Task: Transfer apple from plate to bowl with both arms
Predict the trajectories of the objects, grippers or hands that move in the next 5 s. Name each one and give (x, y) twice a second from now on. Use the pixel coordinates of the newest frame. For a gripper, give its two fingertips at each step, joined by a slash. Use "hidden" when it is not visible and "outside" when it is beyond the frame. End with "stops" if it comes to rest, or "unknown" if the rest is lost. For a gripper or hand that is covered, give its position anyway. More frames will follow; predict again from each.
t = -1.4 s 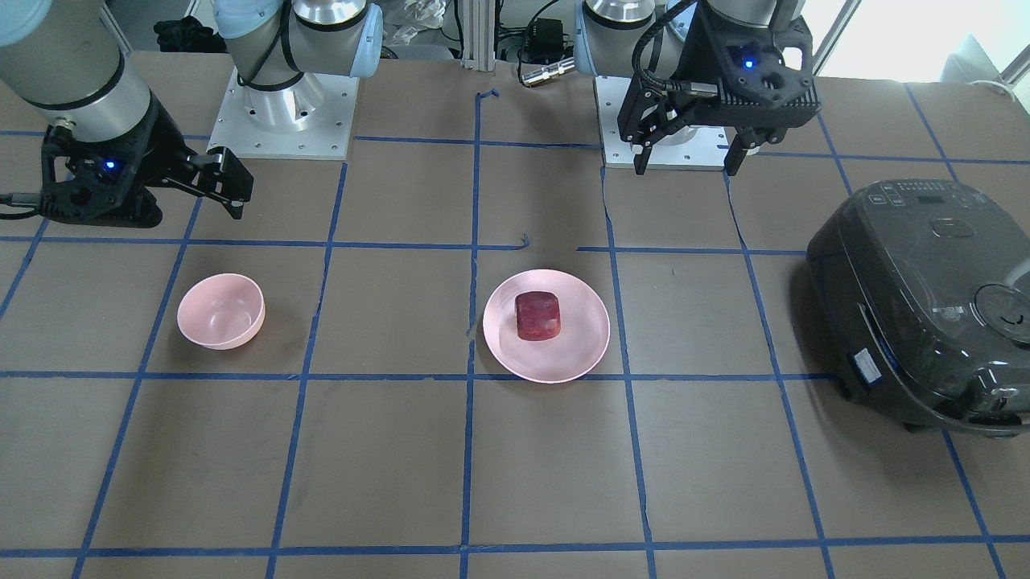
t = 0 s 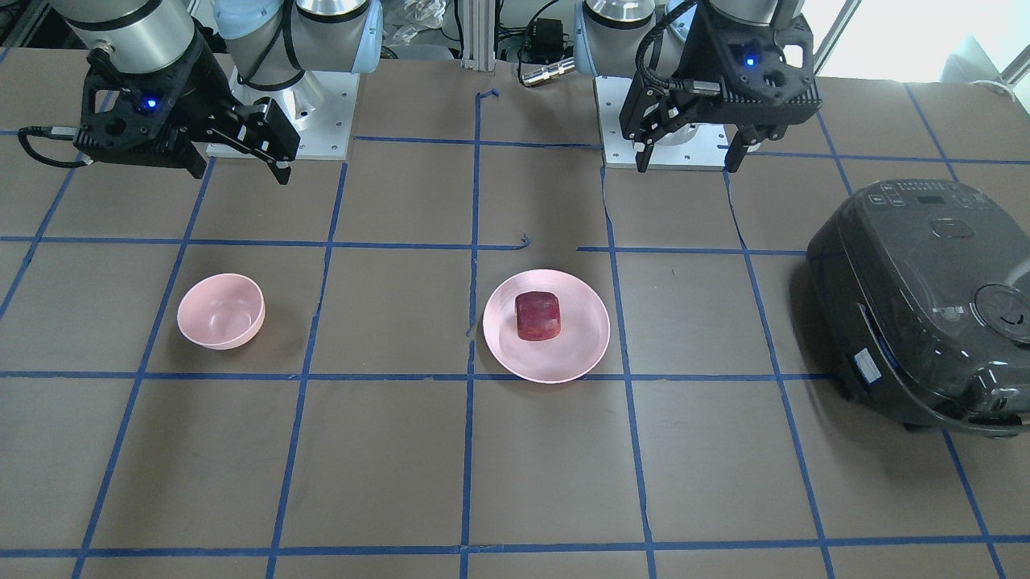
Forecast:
dark red apple: (538, 315) (538, 315) (538, 315) (538, 315) (538, 315) (538, 315) (538, 315) (538, 315) (535, 319) (528, 322) (501, 315)
small pink bowl: (221, 310) (221, 310) (221, 310) (221, 310) (221, 310) (221, 310) (221, 310) (222, 310) (243, 311) (273, 312) (323, 312)
robot's left gripper: (725, 168)/(643, 169) (726, 166)/(644, 167) (726, 185)/(646, 187) (689, 235)/(617, 240) (627, 282)/(564, 291) (578, 317)/(520, 329) (560, 316)/(506, 326) (555, 318)/(509, 325) (554, 328)/(510, 335) (552, 324)/(504, 331) (544, 314)/(495, 323)
robot's right gripper: (284, 179)/(206, 174) (286, 182)/(209, 175) (285, 182)/(209, 173) (284, 186)/(207, 177) (223, 225)/(150, 218) (190, 284)/(128, 284) (219, 308)/(163, 309) (231, 309)/(185, 310) (209, 313)/(206, 313) (255, 315)/(252, 315) (361, 303)/(358, 303)

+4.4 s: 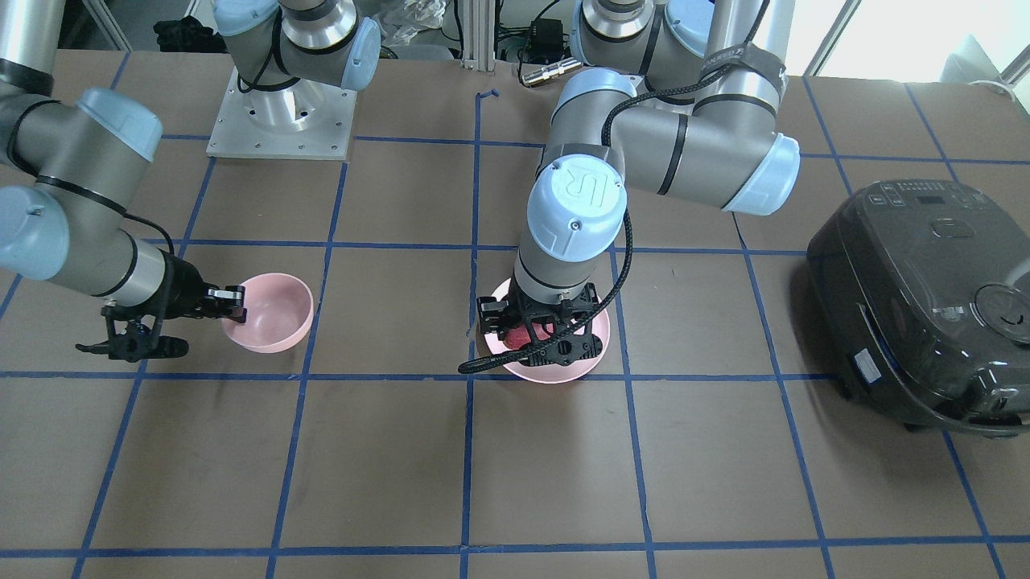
dark red apple: (531, 323) (504, 316) (478, 308) (453, 303) (432, 309) (412, 314) stops
small pink bowl: (267, 312) (318, 312) (368, 312) (407, 312) stops
robot's left gripper: (553, 326)/(506, 333) (545, 315)/(496, 323) (517, 303)/(471, 318) (473, 290)/(429, 308) (447, 289)/(404, 306) (431, 299)/(390, 316) (435, 302)/(389, 320) (460, 300)/(399, 311) (547, 227)/(474, 224) (679, 189)/(598, 184) (741, 204)/(659, 202)
robot's right gripper: (244, 315)/(241, 316) (354, 304)/(351, 304) (386, 304)/(383, 304) (394, 306)/(365, 308) (315, 321)/(259, 317) (237, 279)/(174, 269) (205, 259)/(135, 247) (205, 232)/(127, 221) (252, 206)/(171, 200) stops

